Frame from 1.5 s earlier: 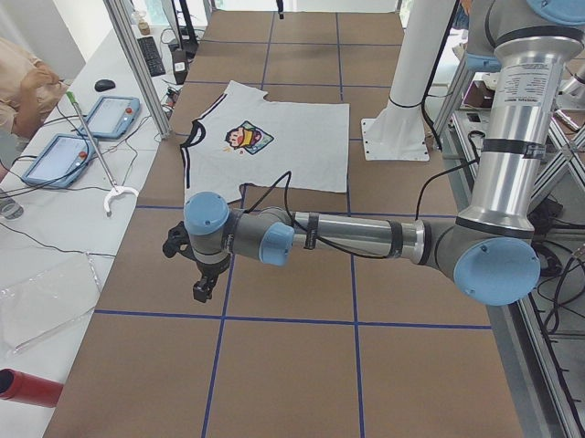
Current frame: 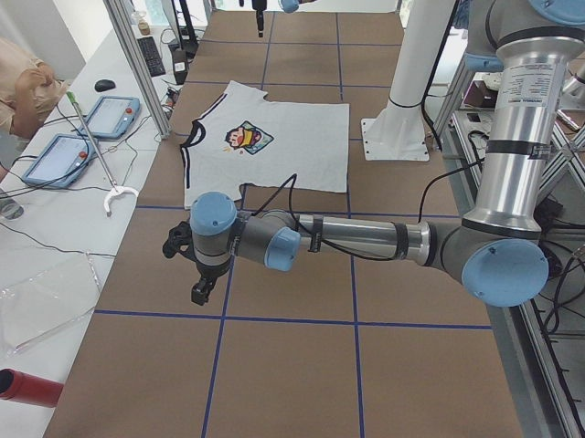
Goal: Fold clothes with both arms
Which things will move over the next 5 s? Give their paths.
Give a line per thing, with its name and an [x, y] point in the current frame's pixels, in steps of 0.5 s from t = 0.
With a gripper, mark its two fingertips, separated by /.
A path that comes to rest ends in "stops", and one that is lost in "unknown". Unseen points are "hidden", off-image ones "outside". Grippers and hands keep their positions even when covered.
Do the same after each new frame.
robot's left gripper: [205, 299]/[223, 270] [205, 298]/[223, 270] [203, 296]/[221, 268] [202, 294]/[221, 266] [200, 291]/[219, 264] [199, 291]/[219, 264] [199, 291]/[219, 263] [199, 287]/[218, 260] [198, 282]/[219, 255] [198, 279]/[218, 253] [192, 255]/[209, 229]
robot's right gripper: [262, 38]/[261, 30] [232, 59]/[236, 53] [225, 77]/[232, 70] [229, 82]/[235, 75] [230, 83]/[234, 79] [232, 83]/[233, 82] [229, 80]/[229, 80] [230, 91]/[230, 91] [222, 102]/[222, 102] [219, 104]/[221, 102] [219, 92]/[227, 86]

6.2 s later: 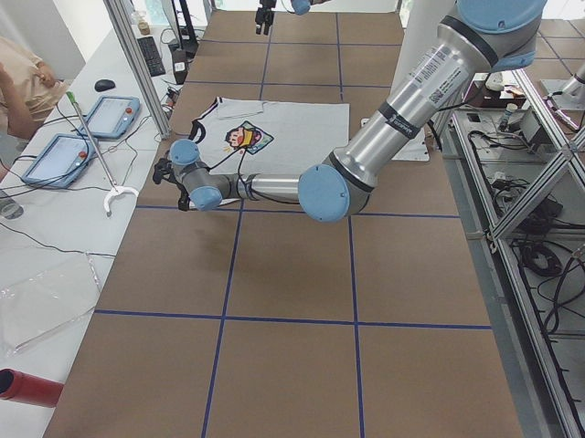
robot's left gripper: [187, 207]/[194, 187] [187, 211]/[193, 196] [187, 212]/[190, 203] [186, 209]/[189, 202] [187, 208]/[189, 203] [185, 206]/[185, 206] [188, 178]/[188, 178] [204, 150]/[204, 150] [196, 153]/[196, 153] [205, 147]/[208, 134] [243, 142]/[245, 123]
robot's right gripper: [258, 35]/[265, 36] [264, 33]/[271, 33] [264, 32]/[271, 33] [264, 32]/[271, 32] [264, 32]/[271, 32] [264, 32]/[271, 33] [264, 32]/[271, 33] [264, 33]/[271, 33] [263, 33]/[270, 33] [263, 46]/[270, 44] [290, 78]/[299, 72]

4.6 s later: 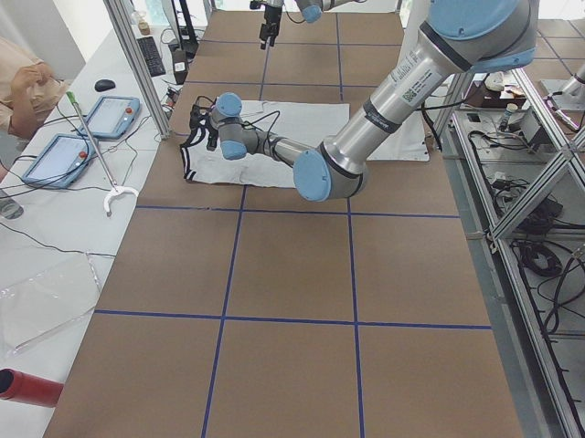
robot's left gripper: [209, 146]/[212, 132] [247, 142]/[249, 123] [269, 144]/[270, 122] [273, 145]/[274, 123] [274, 144]/[275, 122] [275, 144]/[276, 122] [275, 147]/[276, 124] [278, 150]/[278, 128] [305, 170]/[303, 148] [333, 187]/[327, 168] [342, 192]/[335, 176]
robot's right gripper: [264, 50]/[272, 47] [296, 82]/[305, 76] [330, 101]/[340, 94] [344, 106]/[355, 99] [344, 107]/[355, 99] [344, 109]/[355, 101] [344, 108]/[350, 105] [345, 104]/[345, 104] stops

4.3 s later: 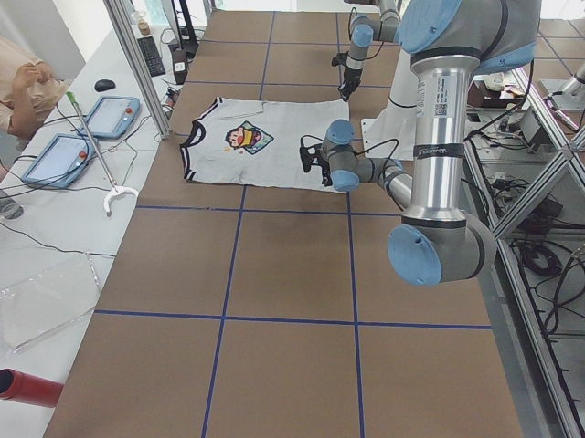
white printed T-shirt: [269, 143] [269, 143] [269, 143] [269, 143] [269, 143] [272, 142] [280, 140] [279, 139] [271, 139] [263, 139] [255, 139]
robot's left gripper: [322, 182]/[317, 162] [340, 191]/[333, 174] [344, 193]/[337, 178] [347, 195]/[341, 182] [345, 192]/[343, 187] [348, 178]/[348, 178] [360, 166]/[360, 165] [360, 153]/[360, 152] [318, 140]/[318, 140] [268, 148]/[268, 147] [242, 154]/[242, 154]
robot's right gripper: [345, 101]/[346, 101] [345, 101]/[346, 101] [345, 101]/[346, 101] [345, 101]/[346, 101] [345, 101]/[345, 101] [345, 99]/[345, 99] [357, 93]/[357, 93] [356, 87]/[356, 87] [329, 85]/[329, 84] [291, 82]/[291, 81] [269, 81]/[269, 81]

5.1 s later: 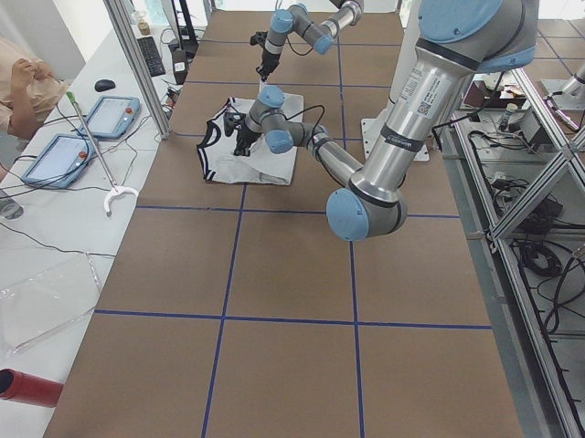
white printed T-shirt: [253, 140] [252, 140] [250, 141] [249, 141] [249, 141] [249, 141] [249, 141] [249, 141] [257, 138] [272, 132] [287, 126]
robot's left gripper: [235, 155]/[235, 154] [215, 161]/[215, 161] [209, 168]/[209, 167] [200, 171]/[200, 164] [205, 169]/[206, 160] [211, 171]/[212, 158] [209, 170]/[211, 156] [209, 170]/[210, 157] [209, 172]/[210, 159] [219, 163]/[220, 149] [257, 144]/[259, 121]
robot's right gripper: [263, 81]/[264, 81] [244, 85]/[245, 84] [240, 88]/[240, 88] [235, 88]/[240, 86] [257, 87]/[267, 80] [272, 94]/[285, 90] [281, 101]/[294, 97] [286, 102]/[293, 100] [290, 101]/[290, 101] [302, 90]/[303, 89] [342, 85]/[342, 85]

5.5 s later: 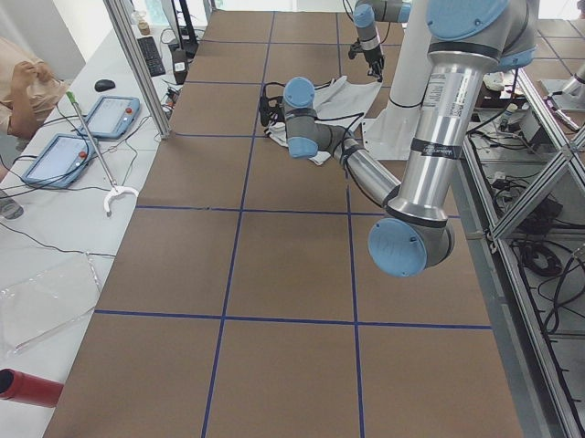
white printed T-shirt: [323, 118] [327, 118] [332, 118] [335, 119] [335, 119] [335, 119] [329, 121] [320, 125] [301, 131] [283, 137] [270, 141]
robot's left gripper: [288, 137]/[288, 113] [306, 146]/[302, 123] [325, 154]/[317, 135] [332, 159]/[325, 143] [328, 161]/[322, 149] [326, 164]/[322, 155] [319, 164]/[319, 163] [291, 163]/[291, 163] [228, 157]/[228, 157] [200, 148]/[200, 148] [223, 149]/[221, 136]
robot's right gripper: [382, 81]/[382, 81] [383, 85]/[387, 78] [327, 82]/[340, 74] [298, 71]/[310, 65] [294, 72]/[306, 65] [293, 73]/[305, 67] [292, 75]/[305, 68] [291, 75]/[304, 68] [290, 74]/[302, 68] [288, 74]/[300, 68] [289, 87]/[301, 80]

